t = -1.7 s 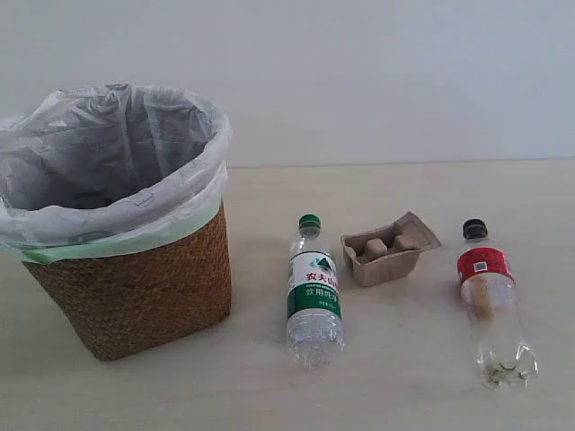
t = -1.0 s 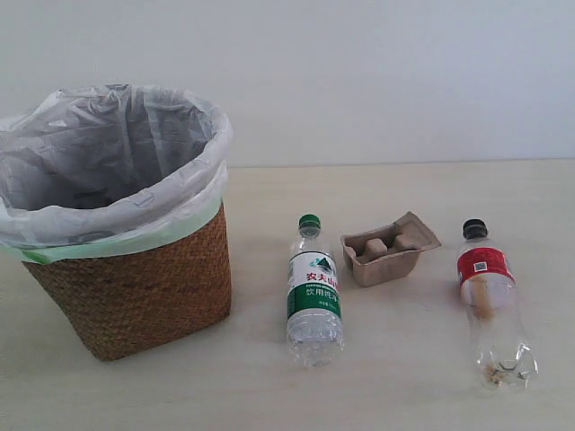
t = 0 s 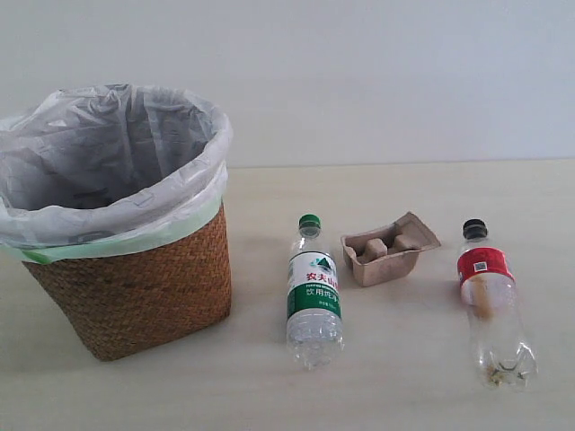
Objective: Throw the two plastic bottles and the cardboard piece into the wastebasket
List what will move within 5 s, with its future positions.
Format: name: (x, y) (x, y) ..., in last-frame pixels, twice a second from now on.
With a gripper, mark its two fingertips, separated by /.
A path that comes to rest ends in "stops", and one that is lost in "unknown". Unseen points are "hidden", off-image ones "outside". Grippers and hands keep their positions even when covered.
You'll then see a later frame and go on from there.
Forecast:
clear bottle with red label: (493, 304) (493, 304) (493, 304) (493, 304) (493, 304) (493, 304) (495, 304) (517, 225) hidden hidden (330, 126)
black robot gripper: outside outside (542, 239)/(573, 242) (490, 292)/(572, 293) (460, 306)/(564, 307) (452, 316)/(558, 318) (469, 322)/(541, 321) (494, 244)/(555, 244) outside outside (299, 68)/(363, 104)

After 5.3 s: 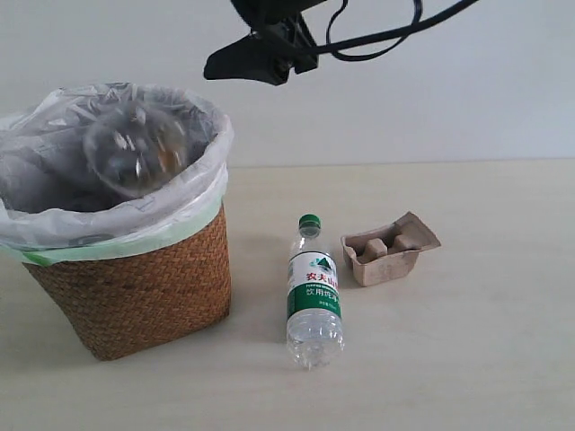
clear bottle with red label: (137, 151) (144, 196) (141, 196) (137, 196) (135, 196) (135, 196) (135, 196) (135, 196) (135, 196) (135, 196) (151, 192)
clear bottle with green label: (314, 293) (314, 293) (314, 293) (314, 293) (313, 292) (316, 278) (363, 185) (489, 21) (327, 47) (59, 102) (95, 170)
black robot gripper: (121, 0)/(205, 75) (119, 21)/(227, 91) (171, 117)/(271, 163) (222, 212)/(315, 236) (268, 295)/(348, 298) (289, 305)/(346, 301) (334, 214)/(399, 207) (446, 38)/(522, 28) (286, 13)/(372, 31) (22, 0)/(122, 60) (63, 12)/(184, 69)

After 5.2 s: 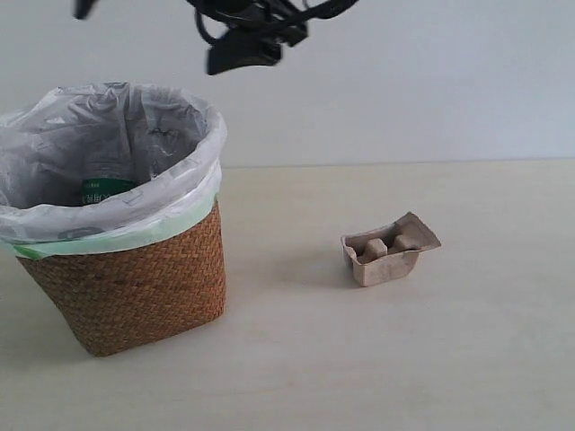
cardboard egg carton piece: (389, 251) (389, 251) (388, 249) (382, 239) (380, 231) (372, 226) (365, 221) (358, 217) (358, 216) (363, 238) (371, 270)
black robot gripper: (79, 17)/(208, 73) (316, 125)/(421, 123) (351, 224)/(437, 210) (351, 258)/(420, 247) (387, 286)/(420, 274) (370, 268)/(403, 255) (352, 249)/(385, 236) (339, 235)/(369, 222) (346, 238)/(367, 227) (352, 254)/(368, 245) (341, 286)/(379, 269)

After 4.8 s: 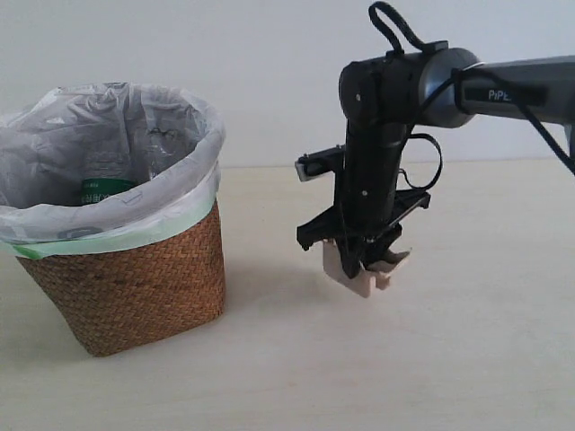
cardboard egg carton piece: (364, 266) (383, 276) (383, 274) (383, 274) (429, 153) (331, 115) (47, 182) hidden hidden hidden hidden
black robot gripper: (352, 277)/(370, 266) (323, 300)/(392, 275) (348, 245)/(410, 214) (359, 291)/(383, 277) (406, 154)/(424, 150) (306, 111)/(333, 111) outside (172, 34)/(200, 38) (246, 23)/(257, 23) (305, 9)/(316, 10) outside

